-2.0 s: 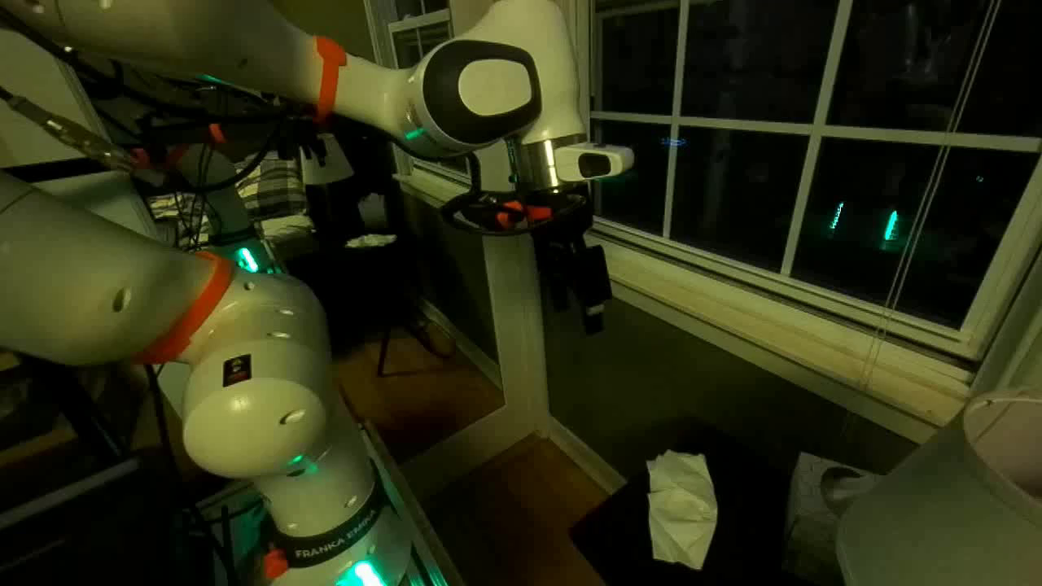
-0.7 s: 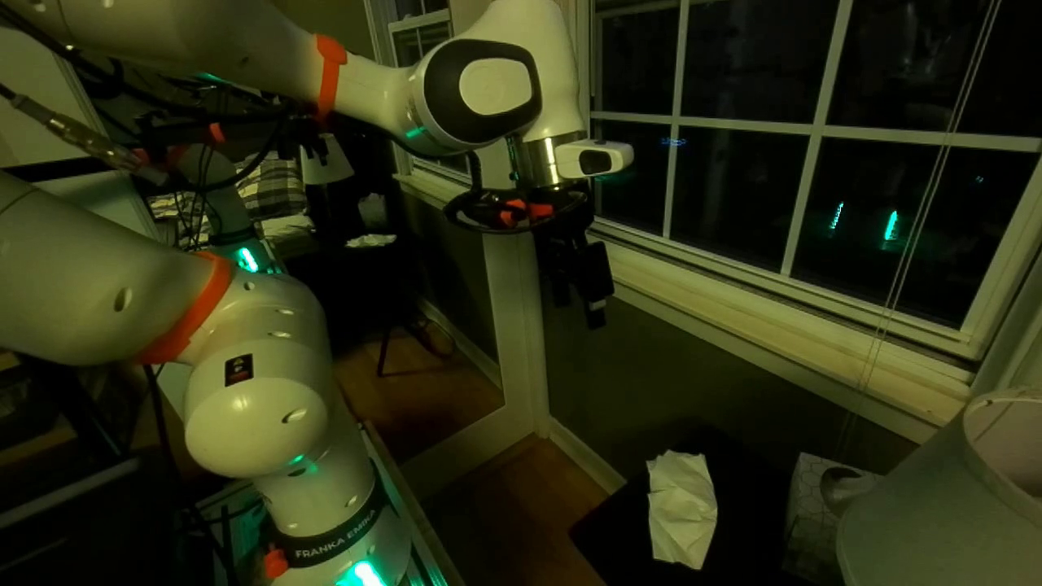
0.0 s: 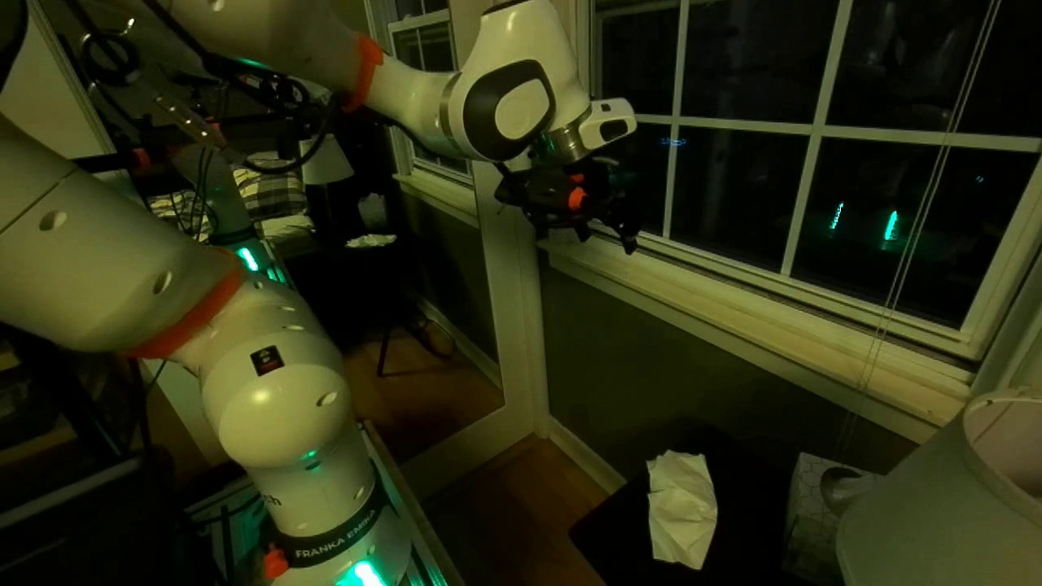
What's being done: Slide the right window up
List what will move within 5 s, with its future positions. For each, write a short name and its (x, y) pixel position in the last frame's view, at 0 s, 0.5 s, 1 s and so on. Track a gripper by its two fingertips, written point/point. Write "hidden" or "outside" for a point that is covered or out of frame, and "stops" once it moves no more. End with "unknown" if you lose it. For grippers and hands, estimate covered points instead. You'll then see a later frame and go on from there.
white-framed sliding window sash: (798, 146) (798, 146) (798, 146) (798, 146) (798, 146) (798, 146) (798, 146) (798, 146) (798, 146) (799, 142) (802, 123)
gripper: (631, 250)/(588, 240) (653, 198)/(609, 190) (696, 229)/(655, 216) (700, 230)/(658, 217) (692, 260)/(653, 244) (694, 284)/(659, 268) (716, 276)/(693, 267) (718, 274)/(716, 273) (713, 267)/(713, 266) (707, 261)/(707, 260) (710, 241)/(710, 240)

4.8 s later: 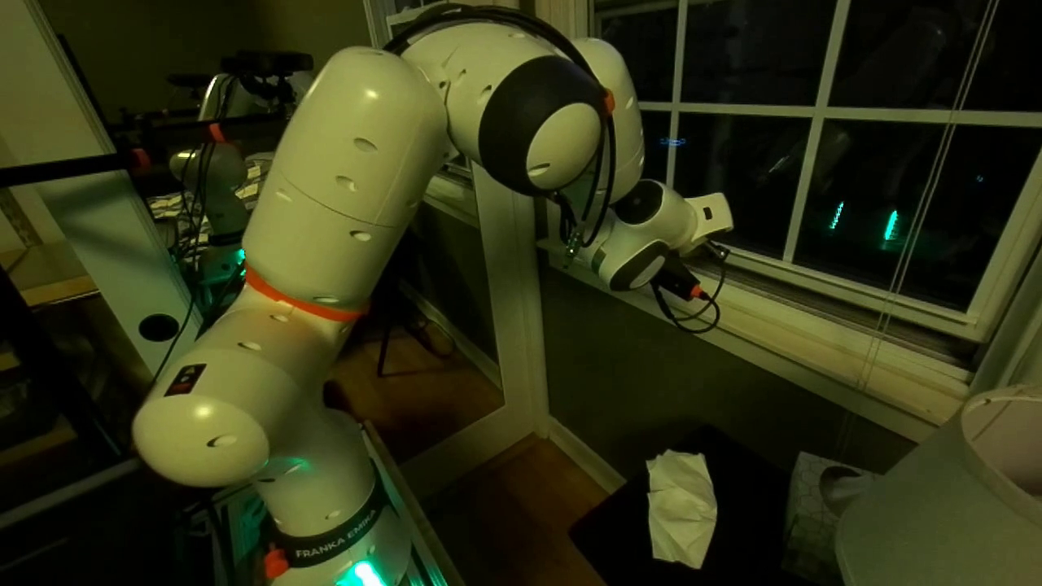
white-framed sliding window sash: (799, 135) (806, 107) (808, 98) stops
gripper: (708, 251)/(708, 251) (712, 223)/(712, 223) (714, 209)/(714, 208) (714, 208)/(714, 208) (714, 209)/(714, 209) (714, 208)/(713, 208) (694, 164)/(694, 164) (655, 47)/(654, 47) (666, 73)/(653, 79) (675, 120)/(638, 132) (680, 140)/(634, 144)

